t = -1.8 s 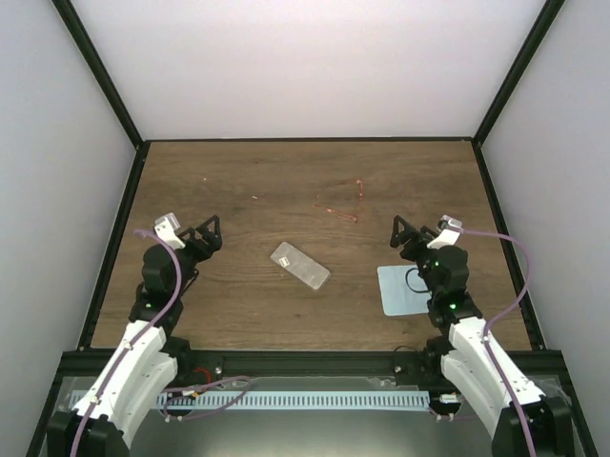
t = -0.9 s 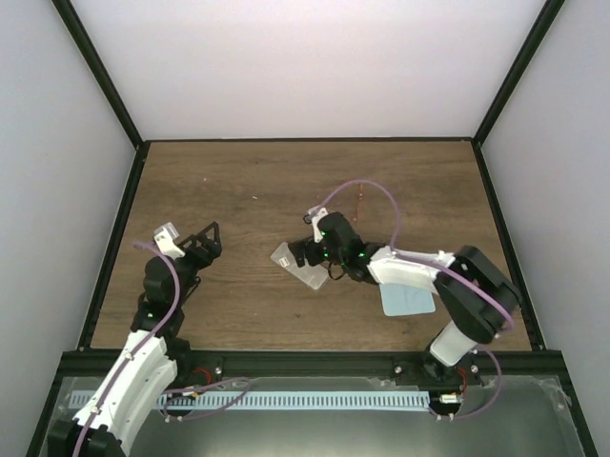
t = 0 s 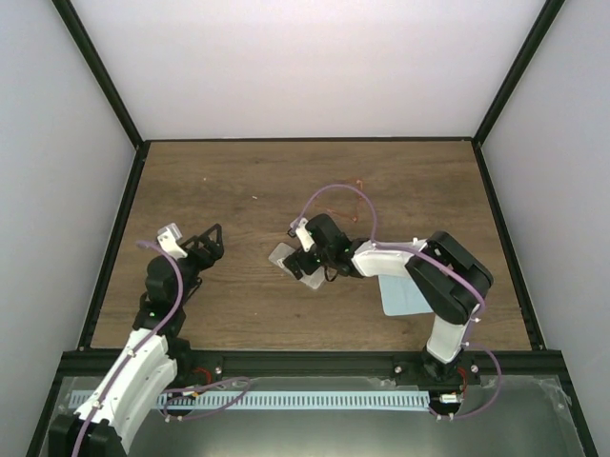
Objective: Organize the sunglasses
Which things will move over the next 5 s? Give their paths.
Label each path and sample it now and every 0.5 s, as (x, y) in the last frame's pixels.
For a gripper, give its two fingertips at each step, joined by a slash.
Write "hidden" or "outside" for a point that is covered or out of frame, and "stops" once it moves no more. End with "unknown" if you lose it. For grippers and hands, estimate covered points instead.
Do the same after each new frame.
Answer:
grey glasses case with green lining: (297, 266) (297, 267) (285, 276) (265, 271) (257, 270) (257, 270) (263, 274) (270, 278) stops
robot's left gripper: (198, 236)/(219, 225) (200, 236)/(220, 225) (200, 235)/(221, 225) (198, 235)/(219, 225) (203, 245)/(225, 233) (237, 232)/(256, 227) (269, 239)/(288, 237) (289, 247)/(310, 249) (256, 238)/(273, 235) (245, 285)/(264, 279) (253, 312)/(275, 309)
robot's right gripper: (284, 264)/(307, 244) (288, 278)/(311, 258) (282, 301)/(302, 279) (260, 306)/(277, 284) (264, 294)/(284, 271) (295, 275)/(320, 255) (302, 274)/(329, 255) (304, 273)/(332, 255) (318, 255)/(346, 248) (294, 241)/(321, 235) (275, 234)/(301, 228)

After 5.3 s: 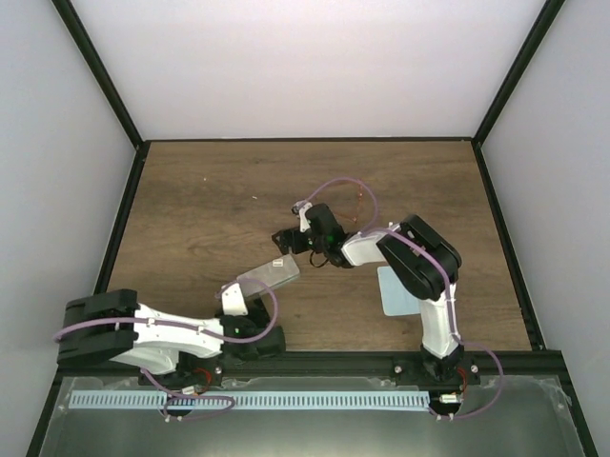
grey glasses case with green lining: (270, 276) (267, 270) (272, 259) (273, 257) (272, 257) (272, 257) (271, 258) (270, 259) (268, 260) (271, 261) (279, 260)
robot's left gripper: (236, 304)/(259, 296) (228, 292)/(251, 284) (235, 273)/(260, 266) (233, 262)/(260, 257) (221, 263)/(246, 258) (221, 267)/(247, 262) (222, 267)/(248, 262) (223, 268)/(249, 263) (223, 268)/(249, 263) (223, 269)/(249, 264) (233, 265)/(258, 262)
robot's right gripper: (274, 238)/(298, 231) (282, 250)/(305, 242) (283, 258)/(307, 247) (266, 252)/(291, 237) (260, 257)/(284, 237) (259, 258)/(282, 237) (263, 268)/(284, 247) (262, 269)/(280, 250) (261, 269)/(278, 250) (262, 267)/(276, 252) (275, 264)/(290, 252)

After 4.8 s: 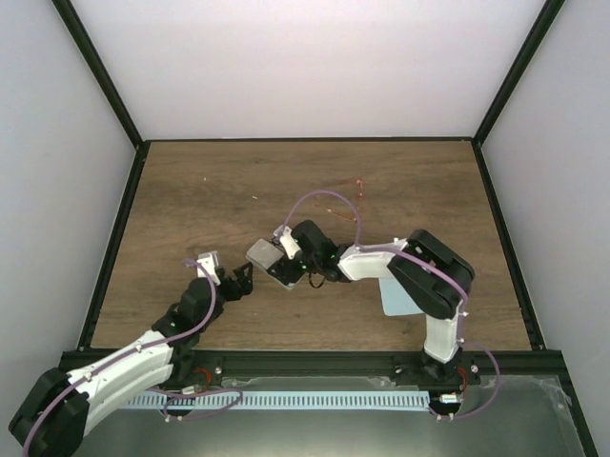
grey glasses case with green lining: (274, 264) (286, 256) (296, 249) (299, 247) (295, 249) (295, 250) (294, 251) (293, 251) (300, 249) stops
robot's left gripper: (225, 269)/(251, 264) (250, 260)/(269, 262) (266, 271)/(284, 274) (267, 260)/(280, 268) (267, 270)/(283, 273) (270, 265)/(287, 270) (277, 266)/(294, 269) (278, 264)/(295, 267) (282, 263)/(299, 266) (274, 263)/(295, 263) (254, 254)/(274, 255)
robot's right gripper: (269, 269)/(283, 256) (281, 258)/(298, 248) (294, 252)/(311, 242) (296, 254)/(313, 244) (293, 254)/(309, 245) (291, 255)/(308, 246) (290, 257)/(306, 248) (290, 257)/(305, 247) (298, 256)/(314, 246) stops

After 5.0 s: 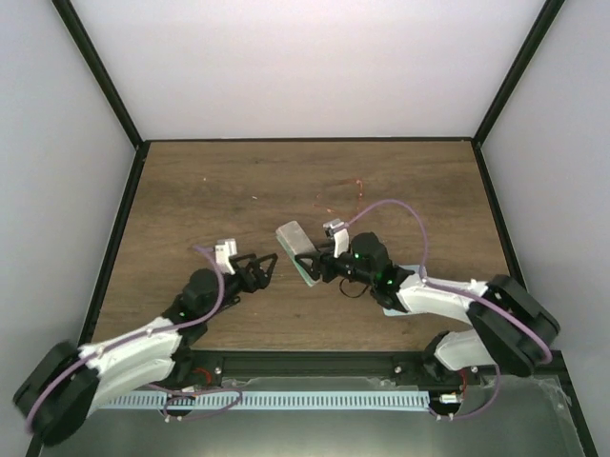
grey glasses case with green lining: (300, 252) (290, 265) (286, 268) (287, 268) (290, 265) (292, 264) (286, 267) (284, 268) (284, 268) (288, 263) (288, 255)
robot's left gripper: (257, 256)/(277, 256) (248, 273)/(273, 270) (259, 267)/(278, 264) (261, 263)/(280, 260) (263, 261)/(282, 258) (260, 263)/(279, 260) (249, 267)/(269, 263) (253, 262)/(273, 258) (258, 255)/(277, 250) stops
robot's right gripper: (297, 256)/(312, 248) (288, 259)/(298, 257) (284, 262)/(293, 261) (285, 260)/(294, 260) (287, 252)/(302, 250) (291, 251)/(311, 245) (287, 281)/(305, 270) (280, 305)/(297, 291) (284, 305)/(294, 299) (283, 290)/(293, 286) (281, 270)/(291, 266)

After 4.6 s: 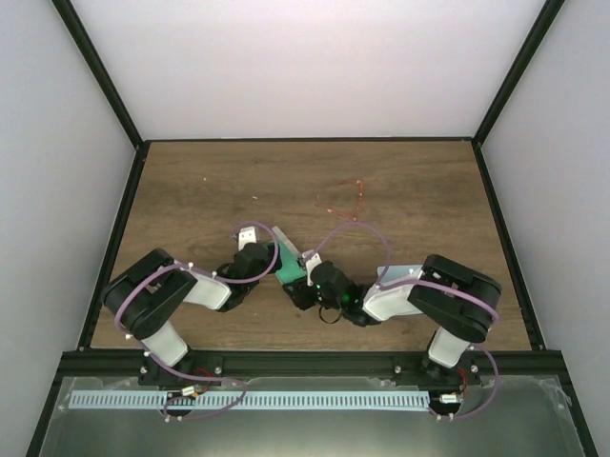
grey glasses case with green lining: (290, 261) (287, 253) (284, 244) (282, 240) stops
light blue cleaning cloth: (406, 290) (406, 290) (406, 290) (406, 290) (406, 290) (406, 290) (406, 290) (406, 290) (403, 289) (390, 285) (373, 282)
robot's left gripper: (258, 252)/(278, 247) (256, 253)/(276, 248) (246, 262)/(266, 257) (238, 268)/(259, 262) (238, 271)/(260, 265) (314, 274)/(336, 275) (375, 278)/(397, 286) (393, 276)/(409, 285) (391, 281)/(407, 289) (376, 277)/(391, 284) (353, 275)/(368, 281)
robot's right gripper: (284, 285)/(294, 281) (284, 265)/(294, 262) (279, 249)/(289, 247) (277, 248)/(289, 242) (294, 260)/(306, 251) (373, 229)/(390, 233) (401, 239)/(416, 244) (401, 245)/(416, 249) (400, 246)/(416, 250) (398, 246)/(415, 250) (386, 246)/(404, 251)

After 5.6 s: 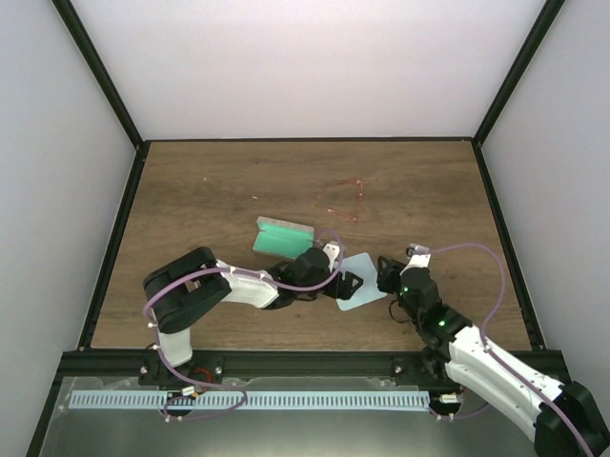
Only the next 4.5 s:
light blue cleaning cloth: (357, 281) (353, 279) (351, 277) (350, 274) (348, 270) (346, 268) (345, 269) (346, 271) (340, 275) (334, 277)
robot's left gripper: (342, 274)/(362, 281) (337, 261)/(358, 265) (335, 260)/(356, 264) (328, 264)/(348, 268) (323, 269)/(342, 272) (319, 275)/(338, 278) (318, 276)/(338, 279) (325, 285)/(346, 288) (315, 291)/(336, 294) (304, 288)/(331, 293)
robot's right gripper: (380, 258)/(390, 260) (368, 265)/(375, 267) (360, 274)/(368, 275) (358, 264)/(367, 266) (353, 252)/(361, 254) (353, 249)/(364, 251) (351, 264)/(363, 264) (354, 265)/(367, 266) (351, 268)/(363, 269) (348, 255)/(361, 256)

